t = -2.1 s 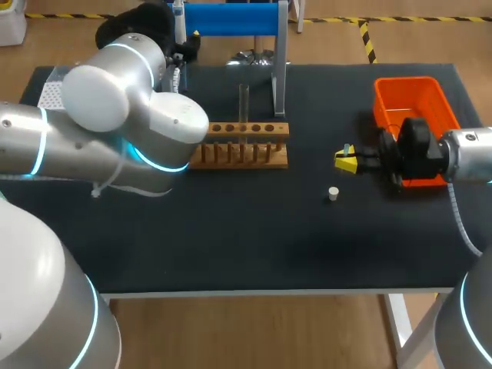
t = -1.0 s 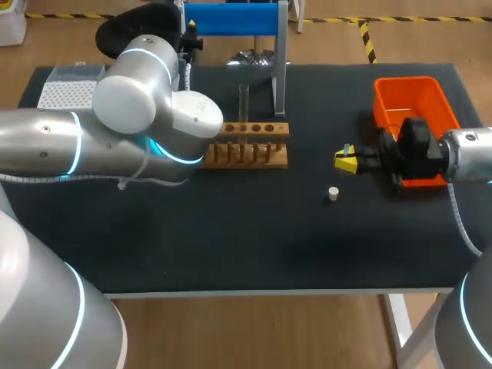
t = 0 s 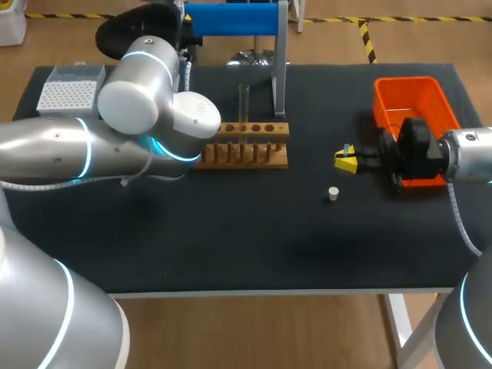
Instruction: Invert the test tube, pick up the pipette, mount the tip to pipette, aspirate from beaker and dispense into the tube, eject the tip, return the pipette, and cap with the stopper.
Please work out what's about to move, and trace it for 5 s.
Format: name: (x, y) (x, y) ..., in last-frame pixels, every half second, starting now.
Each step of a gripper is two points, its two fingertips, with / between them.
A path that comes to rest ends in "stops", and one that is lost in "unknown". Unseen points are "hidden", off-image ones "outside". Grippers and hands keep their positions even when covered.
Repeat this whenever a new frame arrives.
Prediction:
white and blue pipette: (180, 29) (180, 29) (180, 29) (183, 27) (189, 23) (196, 19) (196, 16) (200, 15) (209, 15) (212, 25) (208, 25)
robot's left gripper: (168, 15)/(185, 17) (170, 14)/(186, 16) (171, 15)/(187, 16) (174, 15)/(184, 16) outside outside outside outside outside outside outside

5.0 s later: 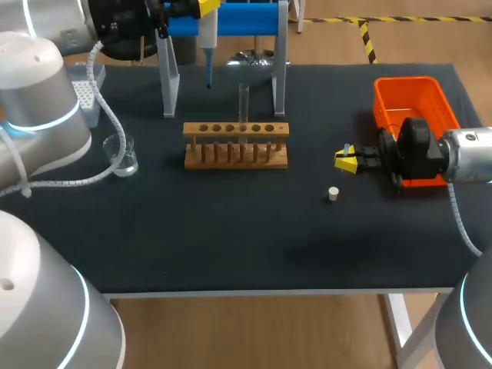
white and blue pipette: (208, 25) (225, 32) (241, 39) (253, 45) stops
blue pipette tip: (345, 156) (345, 156) (345, 156) (345, 156) (345, 156) (345, 156) (344, 156) (338, 153) (303, 138) (269, 133) (251, 133)
robot's left gripper: outside outside/(250, 1) (270, 4)/(271, 13) (264, 15)/(266, 25) stops
robot's right gripper: (333, 161)/(332, 159) (333, 161)/(332, 159) (333, 161)/(332, 159) (333, 161)/(332, 159) (333, 161)/(332, 159) (333, 161)/(332, 159) (333, 161)/(332, 159) (331, 161)/(330, 159) (293, 144)/(292, 142) (258, 139)/(258, 137) (240, 139)/(240, 137)

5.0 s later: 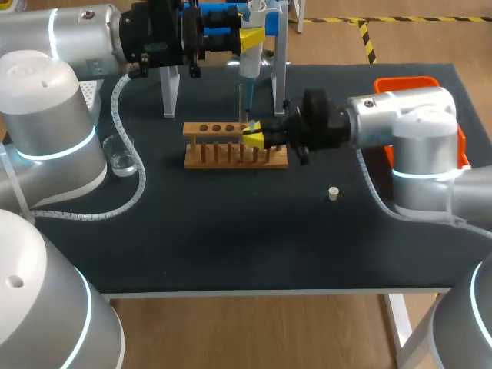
blue pipette tip: (251, 133) (250, 133) (249, 132) (249, 131) (248, 129) (247, 127) (247, 126) stops
robot's right gripper: (240, 139)/(240, 137) (236, 139)/(236, 137) (237, 138)/(237, 136) (237, 137)/(237, 135) (237, 135)/(236, 133) (236, 133)/(235, 131) (235, 131)/(235, 129) stops

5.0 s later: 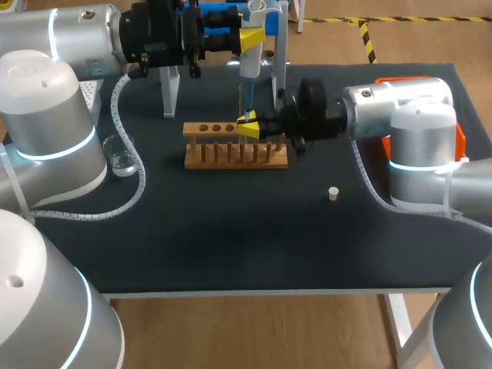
white and blue pipette: (252, 48) (252, 48) (252, 48) (252, 47) (252, 45) (252, 43) (252, 48) (252, 48) (252, 48) (242, 51) (206, 58)
blue pipette tip: (247, 123) (248, 122) (247, 121) (246, 119) (245, 118) (245, 115) (246, 118) (246, 119) (246, 119) (235, 120) (204, 125)
robot's left gripper: (263, 18)/(265, 29) (263, 18)/(265, 29) (263, 18)/(265, 28) (263, 17)/(265, 28) (263, 16)/(265, 27) (263, 14)/(265, 24) (263, 18)/(265, 29) (263, 18)/(265, 29) (263, 18)/(264, 29) (261, 18)/(262, 29) (206, 30)/(208, 41)
robot's right gripper: (235, 128)/(234, 126) (236, 127)/(235, 125) (235, 125)/(234, 123) (234, 125)/(234, 122) (233, 123)/(233, 121) (233, 119)/(232, 117) (235, 126)/(231, 113) (251, 153)/(242, 122) (269, 165)/(260, 133) stops

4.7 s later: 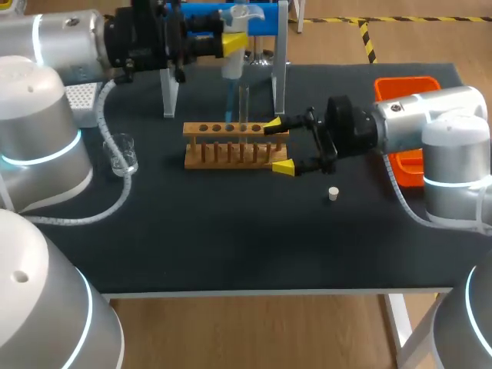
white and blue pipette: (235, 52) (186, 61) (137, 70) (99, 77) (102, 79) (98, 75) stops
blue pipette tip: (228, 121) (188, 127) (148, 134) (116, 139) (119, 140) (115, 137) stops
robot's left gripper: (246, 22)/(248, 33) (178, 40)/(180, 51) (114, 54)/(115, 64) (103, 53)/(103, 62) (106, 55)/(106, 64) (101, 50)/(101, 59) stops
robot's right gripper: (269, 166)/(260, 133) (269, 166)/(261, 133) (269, 166)/(261, 133) (269, 166)/(261, 133) (269, 166)/(261, 133) (269, 166)/(261, 133) (269, 166)/(261, 133) (269, 166)/(261, 133) (239, 173)/(234, 138) (191, 182)/(195, 147) (163, 179)/(173, 143)

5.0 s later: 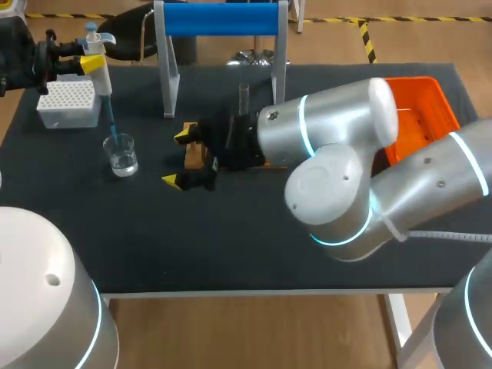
white and blue pipette: (98, 72) (98, 72) (98, 72) (98, 72) (98, 72) (100, 73) (104, 79) (106, 87) (106, 93) stops
blue pipette tip: (115, 135) (115, 135) (115, 135) (115, 135) (115, 135) (115, 136) (118, 140) (121, 146) (121, 150) stops
robot's left gripper: (103, 47)/(103, 56) (103, 47)/(103, 56) (103, 47)/(103, 56) (103, 47)/(103, 56) (103, 47)/(103, 56) (105, 49)/(104, 57) (109, 56)/(109, 64) (110, 64)/(110, 72) (109, 71)/(109, 78) (109, 74)/(109, 82) (109, 75)/(109, 82)
robot's right gripper: (163, 179)/(173, 143) (151, 172)/(168, 140) stops

